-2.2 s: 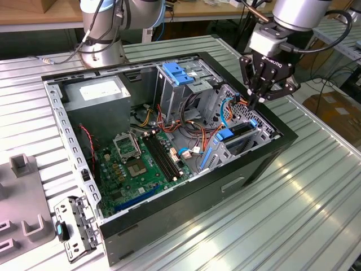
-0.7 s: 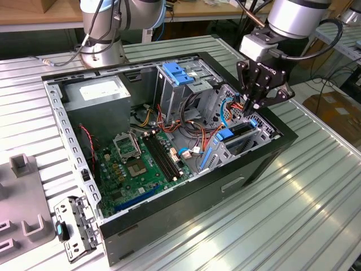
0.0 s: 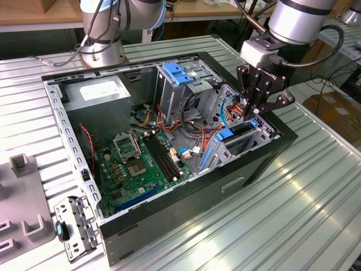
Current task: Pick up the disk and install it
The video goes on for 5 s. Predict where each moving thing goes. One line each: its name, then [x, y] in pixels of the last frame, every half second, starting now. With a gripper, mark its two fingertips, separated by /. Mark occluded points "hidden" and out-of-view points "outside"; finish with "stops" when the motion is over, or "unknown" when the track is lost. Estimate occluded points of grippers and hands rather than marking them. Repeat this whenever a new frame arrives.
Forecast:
SATA power plug with red-orange wires: [243, 115] [241, 116] [241, 118] [240, 119] stops
gripper: [247, 114]/[250, 116] [245, 115]/[247, 117] [244, 118]/[246, 120] [243, 119]/[246, 121] stops

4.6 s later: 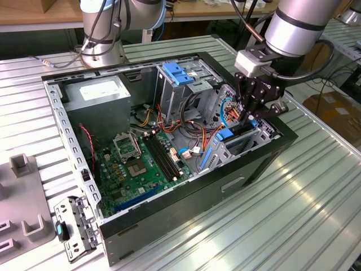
gripper: [243, 120]/[245, 122] [242, 121]/[244, 123] [242, 122]/[244, 124] [242, 118]/[247, 122] [244, 119]/[245, 120] [245, 119]/[245, 119] [245, 119]/[245, 119] [245, 119]/[245, 119] [242, 120]/[242, 120] [244, 115]/[244, 116] [246, 109]/[246, 109]

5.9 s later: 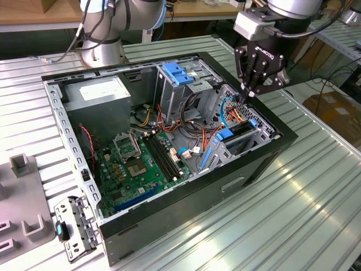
gripper: [245, 100]/[245, 101] [240, 96]/[240, 96] [235, 90]/[235, 91] [235, 88]/[235, 88] [236, 91]/[236, 91] [235, 93]/[239, 96] [236, 93]/[240, 96] [237, 93]/[241, 95] [238, 94]/[243, 97] [236, 95]/[241, 98] [236, 96]/[240, 99]

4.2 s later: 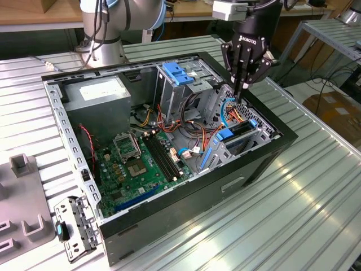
gripper: [237, 94]/[242, 97] [236, 96]/[240, 98] [236, 96]/[241, 99] [240, 98]/[240, 98] [241, 99]/[241, 100] [241, 101]/[245, 103] [242, 103]/[245, 104] [240, 104]/[242, 105] [238, 107]/[240, 108] [238, 109]/[240, 110] [239, 110]/[241, 111]

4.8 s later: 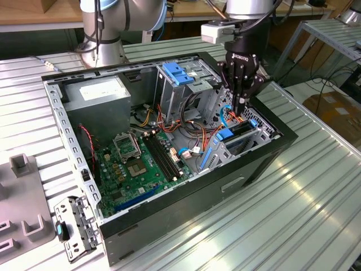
gripper: [238, 110]/[240, 111] [239, 111]/[241, 112] [238, 112]/[240, 113] [238, 113]/[240, 114] [238, 114]/[240, 116] [238, 116]/[240, 118] stops

